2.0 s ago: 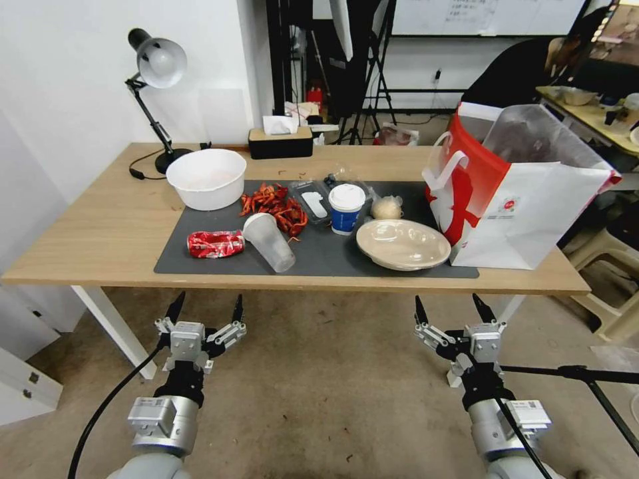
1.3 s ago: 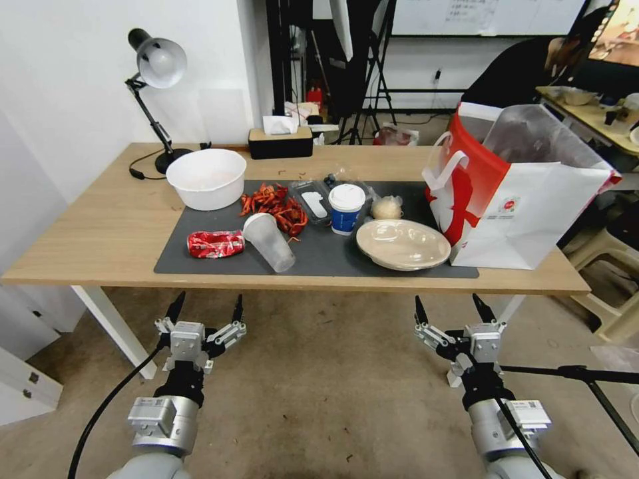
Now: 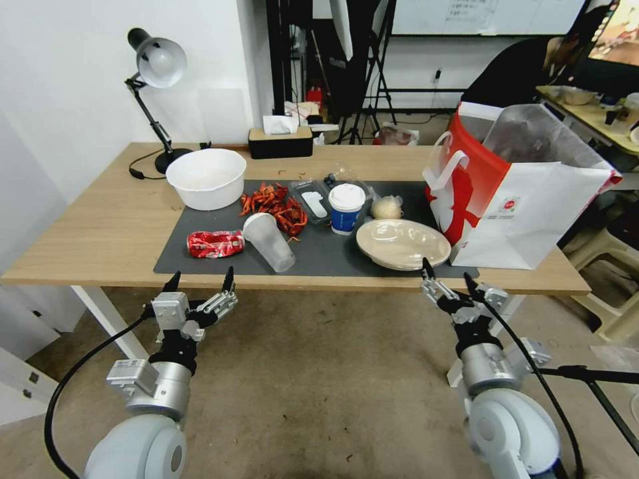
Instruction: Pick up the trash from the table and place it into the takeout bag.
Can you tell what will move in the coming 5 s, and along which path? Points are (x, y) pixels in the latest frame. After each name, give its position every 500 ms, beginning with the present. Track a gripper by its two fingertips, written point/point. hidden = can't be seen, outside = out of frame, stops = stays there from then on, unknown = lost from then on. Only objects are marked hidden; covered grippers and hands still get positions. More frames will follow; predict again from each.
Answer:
beige oval plate: (402, 244) (402, 244) (402, 244) (401, 236) (401, 228) (464, 136) (541, 79) (537, 113) (515, 138) hidden hidden
robot's right gripper: (466, 272)/(426, 259) (445, 274)/(416, 252) (434, 266)/(419, 253) (430, 263)/(429, 262) (433, 246)/(433, 246) (497, 144)/(497, 144) (598, 72)/(597, 72) (582, 109)/(582, 109) (562, 111)/(532, 99) (487, 210)/(441, 206) (459, 277)/(414, 275)

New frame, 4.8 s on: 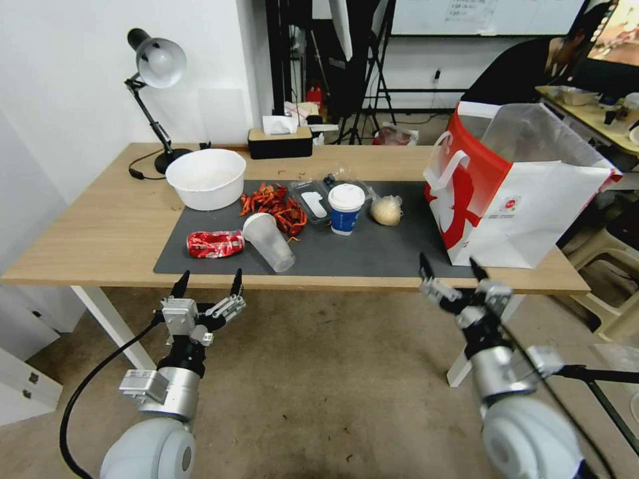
blue paper cup with white lid: (345, 209) (345, 209) (345, 209) (345, 209) (345, 209) (345, 208) (365, 188) (416, 138) (462, 100) (489, 113) (515, 127)
robot's right gripper: (471, 254)/(424, 251) (457, 281)/(412, 278) (436, 250)/(395, 248) (396, 220)/(361, 221) (370, 210)/(337, 214) (357, 208)/(327, 213) (347, 209)/(332, 212) (348, 191)/(348, 191) (451, 96)/(451, 96) (527, 114)/(527, 114) (521, 133)/(521, 133)

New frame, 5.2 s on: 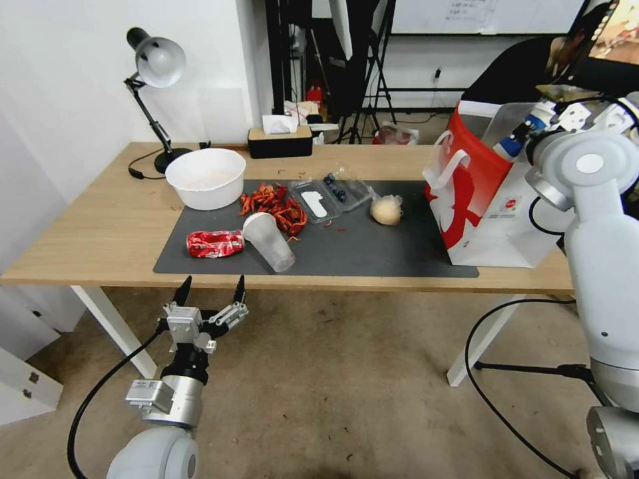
blue paper cup with white lid: (525, 132) (519, 145) hidden hidden hidden hidden hidden hidden hidden hidden hidden
plastic-wrapped round bun: (386, 210) (386, 210) (386, 210) (386, 210) (386, 210) (386, 210) (386, 210) (386, 210) (387, 209) (387, 209) (391, 195)
robot's right gripper: (521, 135)/(518, 132) (533, 143)/(512, 123) (535, 128)/(505, 93) (541, 90)/(490, 75) (499, 172)/(436, 179) (483, 269)/(427, 269) (474, 283)/(421, 282) (458, 248)/(411, 243) (426, 217)/(387, 211) (413, 206)/(376, 201) (403, 212)/(378, 208)

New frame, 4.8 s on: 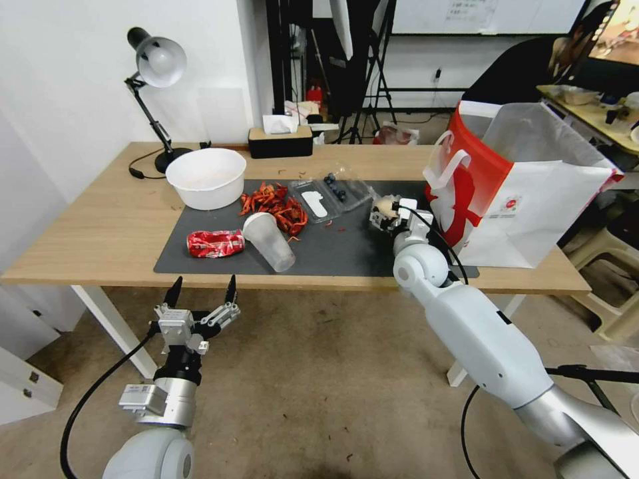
plastic-wrapped round bun: (387, 209) (397, 174) (407, 139) (416, 104) (465, 113) (514, 123) (529, 126) hidden hidden hidden hidden
robot's right gripper: (407, 211)/(376, 207) (395, 212)/(383, 210) (390, 203)/(388, 203) (416, 111)/(414, 111) (517, 101)/(513, 101) (524, 130)/(512, 127) (554, 131)/(514, 120) (537, 79)/(490, 62) (489, 134)/(432, 139) (495, 229)/(436, 231) (483, 282)/(431, 280)

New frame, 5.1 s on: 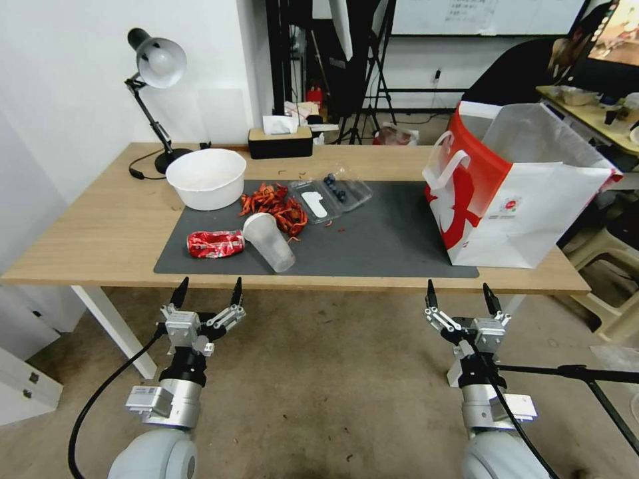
translucent plastic cup with lid: (269, 242) (269, 242) (269, 242) (269, 242) (269, 241) (270, 240) (270, 237) (269, 232) (272, 217) (308, 174) (360, 121)
robot's left gripper: (189, 279)/(239, 279) (194, 270)/(243, 273) (223, 252)/(264, 250) (234, 257)/(271, 245) (253, 248)/(287, 233) (259, 250)/(293, 239) (268, 252)/(289, 247) (269, 249)/(277, 248) (271, 234)/(273, 234) (304, 195)/(306, 195) (359, 139)/(361, 140)

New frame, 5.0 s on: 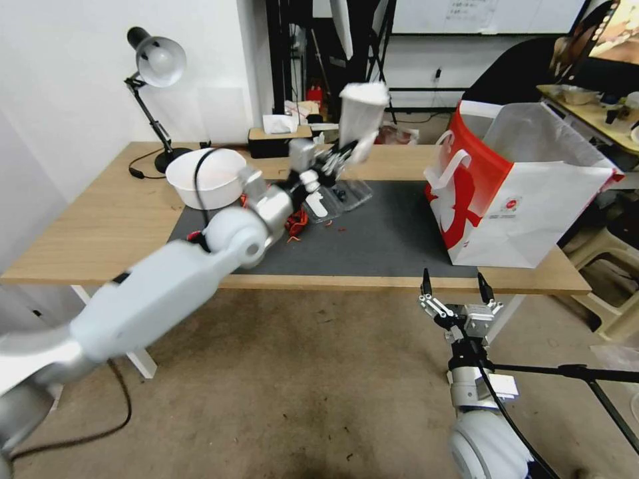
translucent plastic cup with lid: (360, 121) (424, 113) (487, 106) (538, 100) hidden hidden hidden hidden hidden hidden hidden
robot's left gripper: (359, 139)/(361, 140) (452, 99)/(454, 100) (505, 103)/(507, 104) (517, 124)/(519, 125) (507, 109)/(535, 123) (415, 89)/(461, 96) (330, 125)/(369, 128) (257, 156)/(294, 157) (200, 197)/(243, 199) (183, 237)/(227, 238) (174, 270)/(219, 271)

